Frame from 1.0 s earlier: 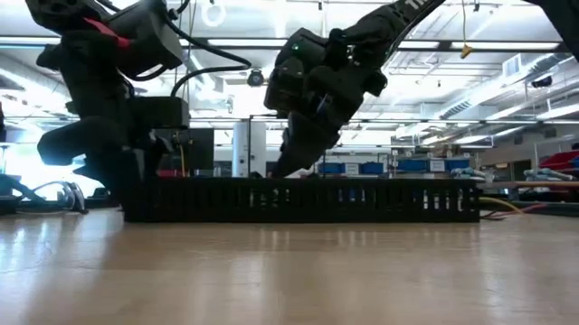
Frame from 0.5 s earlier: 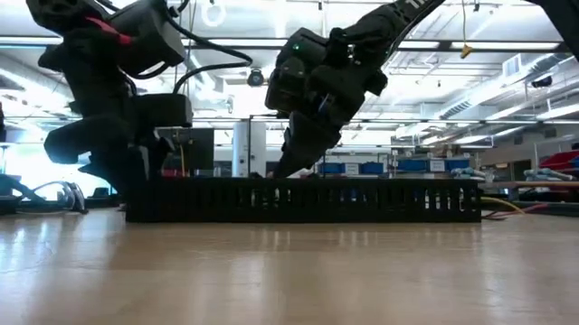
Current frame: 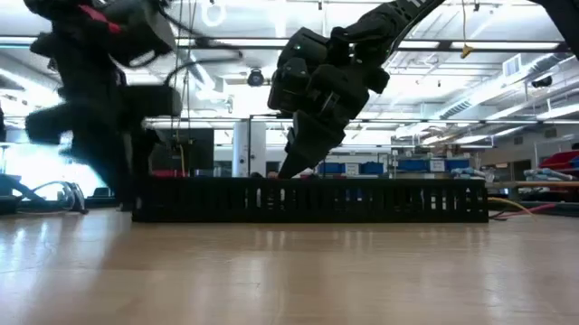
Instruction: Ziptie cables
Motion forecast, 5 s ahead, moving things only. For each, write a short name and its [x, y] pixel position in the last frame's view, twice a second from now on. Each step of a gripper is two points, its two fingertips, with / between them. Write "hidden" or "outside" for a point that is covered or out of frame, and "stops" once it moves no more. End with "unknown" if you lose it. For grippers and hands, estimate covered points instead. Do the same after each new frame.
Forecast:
black slotted cable tray: [310, 200] [319, 200] [327, 200] stops
left gripper: [129, 209]/[143, 200] [154, 158]/[155, 134] [177, 109]/[167, 73] [208, 57]/[197, 37] outside outside outside outside [135, 18]/[85, 33] [135, 43]/[81, 66] [149, 63]/[94, 88]
right gripper: [276, 181]/[280, 181] [286, 176]/[291, 176] [297, 161]/[301, 161] [321, 47]/[343, 59] outside outside outside outside outside [456, 23]/[496, 61] [455, 56]/[495, 95]

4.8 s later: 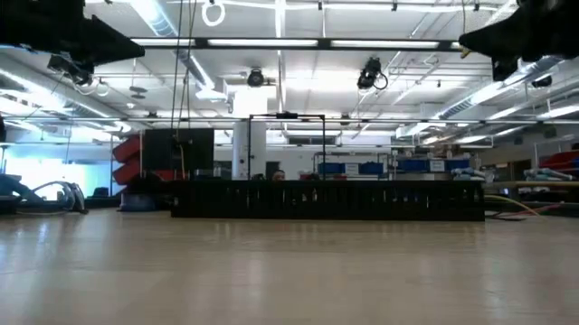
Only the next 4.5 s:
left gripper: [145, 53]/[89, 84] [153, 73]/[99, 93] [147, 73]/[108, 99] [142, 72]/[117, 105] [138, 72]/[122, 108] [139, 69]/[122, 107] stops
right gripper: [459, 41]/[498, 81] [451, 72]/[493, 109] [452, 77]/[493, 112] [454, 83]/[492, 115] stops

